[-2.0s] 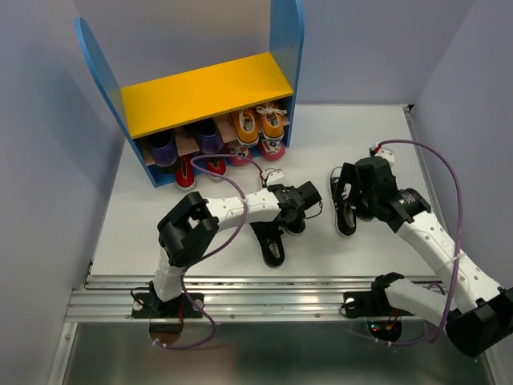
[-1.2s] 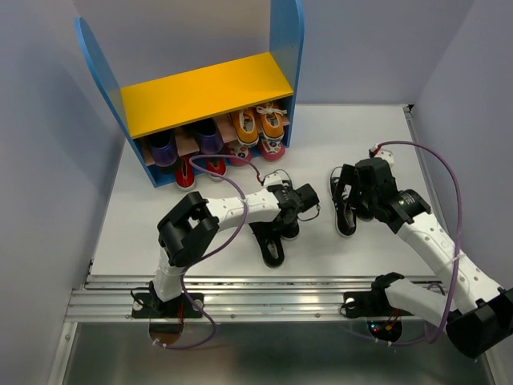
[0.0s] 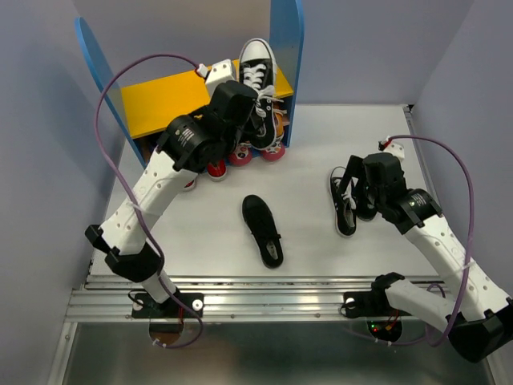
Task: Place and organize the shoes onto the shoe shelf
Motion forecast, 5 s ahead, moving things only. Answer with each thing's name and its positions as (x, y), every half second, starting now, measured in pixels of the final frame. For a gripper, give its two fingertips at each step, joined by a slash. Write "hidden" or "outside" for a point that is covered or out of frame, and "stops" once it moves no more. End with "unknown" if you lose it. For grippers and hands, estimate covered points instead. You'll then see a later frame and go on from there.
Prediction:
black sneaker with white laces: (259, 94) (237, 74) (234, 73) (239, 77) (239, 83) stops
black sneaker with white laces: (343, 201) (343, 201) (343, 201) (343, 201) (343, 201) (343, 201) (342, 203) (317, 207) stops
robot's left gripper: (249, 123)/(249, 123) (230, 96)/(230, 96) (234, 99)/(234, 99) (233, 98)/(237, 96) (227, 92)/(243, 84) (207, 91)/(231, 78) (246, 141)/(269, 133) (250, 200)/(269, 195) (255, 204)/(274, 199) (285, 212)/(302, 215) (292, 212)/(303, 216)
robot's right gripper: (342, 181)/(371, 190) (343, 177)/(372, 186) (345, 179)/(374, 188) (346, 180)/(375, 190) (336, 195)/(365, 202) (332, 215)/(351, 219) (334, 216)/(335, 216) (303, 210)/(303, 210) (298, 197)/(320, 197) (349, 184)/(378, 195) (351, 189)/(381, 200)

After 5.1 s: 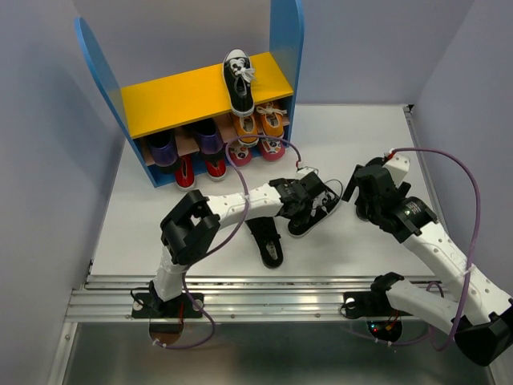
black sneaker with white laces: (315, 209) (314, 206) (312, 160) (285, 99) (268, 68) (264, 57) (262, 61) (266, 69) (267, 74) stops
robot's left gripper: (291, 215)/(302, 218) (296, 218)/(296, 218) (292, 179)/(292, 179) (270, 126)/(270, 126) (262, 96)/(262, 96) (263, 90)/(263, 90) (258, 90)/(258, 90) (259, 89)/(262, 88) (258, 80)/(265, 77) (215, 59)/(236, 49) (227, 99)/(247, 94)
robot's right gripper: (351, 189)/(381, 200) (352, 189)/(382, 200) (360, 185)/(389, 199) (360, 185)/(389, 199) (359, 182)/(388, 196) (358, 183)/(386, 197) (357, 184)/(385, 198) (356, 184)/(384, 198) (356, 184)/(384, 197) (346, 186)/(375, 198) (345, 185)/(374, 197)

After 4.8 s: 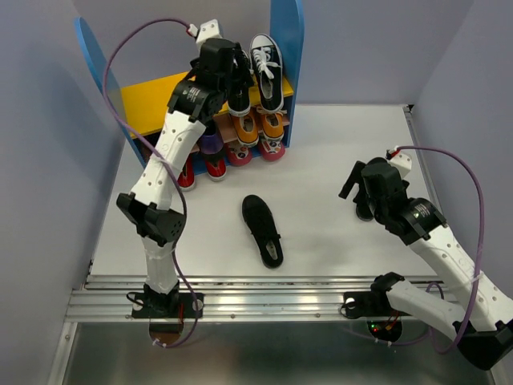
robot's left gripper: (222, 83)/(246, 75) (236, 96)/(236, 96) (240, 97)/(240, 97) (241, 96)/(241, 96) (238, 96)/(238, 96) (242, 95)/(242, 95) (238, 96)/(255, 87) (226, 103)/(248, 94) (198, 180)/(218, 173) (206, 183)/(225, 177) (207, 182)/(226, 175)
robot's right gripper: (345, 185)/(374, 197) (345, 185)/(374, 197) (346, 185)/(374, 197) (348, 185)/(376, 197) (348, 185)/(377, 197) (349, 186)/(377, 198) (349, 187)/(378, 199) (343, 199)/(372, 210) (350, 198)/(377, 210) (351, 192)/(375, 203) (350, 185)/(373, 195)

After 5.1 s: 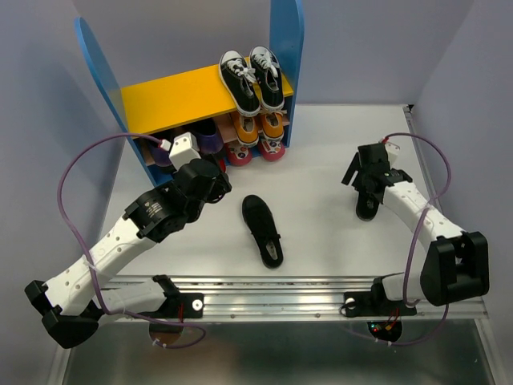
all-black canvas shoe: (372, 188) (373, 190) (353, 195) (315, 203) (305, 205) (306, 205) (307, 205) (297, 196) (282, 139) (226, 96) (164, 86)
robot's left gripper: (207, 182)/(226, 175) (208, 183)/(227, 176) (211, 189)/(228, 182) (226, 203)/(245, 198) (265, 209)/(286, 206) (288, 221)/(304, 219) (295, 224)/(301, 223) (284, 214)/(284, 214) (262, 169)/(262, 169) (194, 113)/(194, 113) (154, 110)/(154, 110)
robot's right gripper: (350, 181)/(373, 191) (347, 196)/(367, 204) (328, 202)/(328, 202) (293, 215)/(312, 214) (345, 178)/(371, 190) (351, 188)/(378, 201) (350, 190)/(377, 203) (350, 192)/(378, 204) (357, 185)/(384, 199) (355, 185)/(382, 199) (353, 186)/(380, 199)

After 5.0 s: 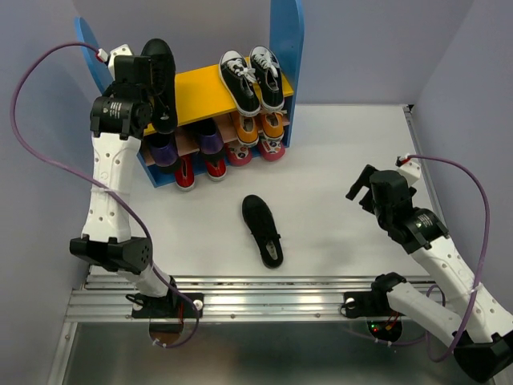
all-black canvas shoe: (160, 86) (154, 91) (155, 100) stops
all-black canvas shoe: (263, 230) (263, 230) (263, 230) (263, 230) (263, 230) (263, 230) (263, 230) (262, 231) (268, 200) (220, 168) (198, 100)
robot's left gripper: (153, 110)/(153, 110) (148, 114)/(148, 114) (143, 110)/(154, 102) (166, 97)/(182, 91) (227, 197)/(243, 194) (257, 241)/(272, 238) (261, 251)/(272, 248) (262, 257)/(262, 257) (258, 229)/(258, 229) (217, 202)/(217, 202) (196, 138)/(196, 138)

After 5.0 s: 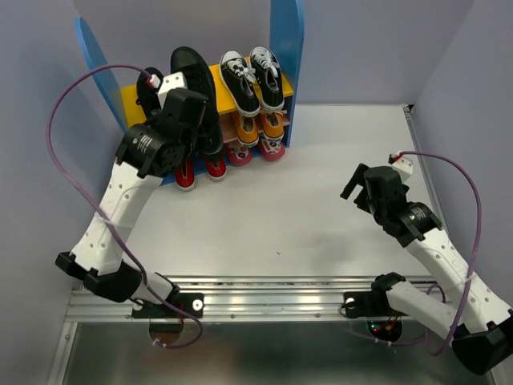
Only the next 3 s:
all-black canvas shoe: (198, 100) (188, 79) (192, 87) (197, 96) stops
robot's left gripper: (196, 138)/(196, 138) (187, 113)/(187, 113) (188, 117)/(190, 116) (179, 101)/(194, 95) (161, 99)/(177, 92) (205, 156)/(220, 155) (236, 186)/(251, 187)
robot's right gripper: (347, 187)/(373, 199) (347, 186)/(374, 199) (348, 186)/(375, 200) (348, 186)/(375, 199) (350, 187)/(377, 201) (355, 189)/(382, 203) (357, 192)/(383, 207)

